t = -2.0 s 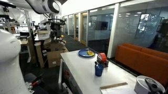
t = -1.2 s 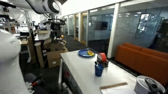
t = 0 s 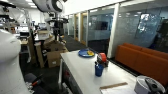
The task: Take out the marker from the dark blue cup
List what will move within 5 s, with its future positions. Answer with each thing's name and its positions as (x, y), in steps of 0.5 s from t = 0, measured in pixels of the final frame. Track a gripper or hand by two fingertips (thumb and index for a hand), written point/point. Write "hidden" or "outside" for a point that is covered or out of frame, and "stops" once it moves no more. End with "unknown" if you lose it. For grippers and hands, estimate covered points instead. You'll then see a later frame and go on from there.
gripper: (61, 40)/(56, 40) (70, 39)/(66, 39) (80, 40)/(76, 39) (84, 43)/(81, 41) (88, 45)/(85, 43) (89, 49)/(86, 47) (89, 49)/(86, 47) (88, 49)/(86, 47) (88, 52)/(89, 50) (94, 57)/(96, 54) (95, 57)/(97, 55)

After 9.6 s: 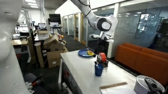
black and white marker: (98, 68) (98, 68) (98, 68) (98, 68) (98, 68) (99, 67) (101, 63) (101, 57) (96, 54) (91, 55) (89, 59)
human hand on the left: outside outside outside outside outside (31, 60)/(31, 62) (45, 60)/(44, 62) (53, 55)/(52, 57) (59, 51)/(58, 53) outside outside
human hand on the right: outside outside outside outside outside outside (57, 52)/(59, 53) (70, 51)/(72, 52) (71, 51)/(72, 53) (55, 53)/(55, 55) (37, 55)/(39, 56)
gripper: (95, 57)/(97, 55) (95, 57)/(97, 55) (96, 62)/(99, 60) (95, 63)/(98, 61) (95, 64)/(98, 62) (97, 63)/(98, 63) (99, 59)/(100, 59) (99, 53)/(100, 53) (94, 50)/(94, 50) (87, 52)/(88, 51) (85, 58)/(86, 57)

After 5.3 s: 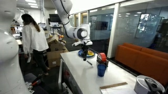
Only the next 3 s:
gripper: (85, 60)/(85, 60) (85, 62)/(85, 61) (85, 63)/(86, 62) (84, 61)/(86, 58) (87, 54)/(87, 51) (92, 51)/(88, 49) (95, 50)/(89, 48)

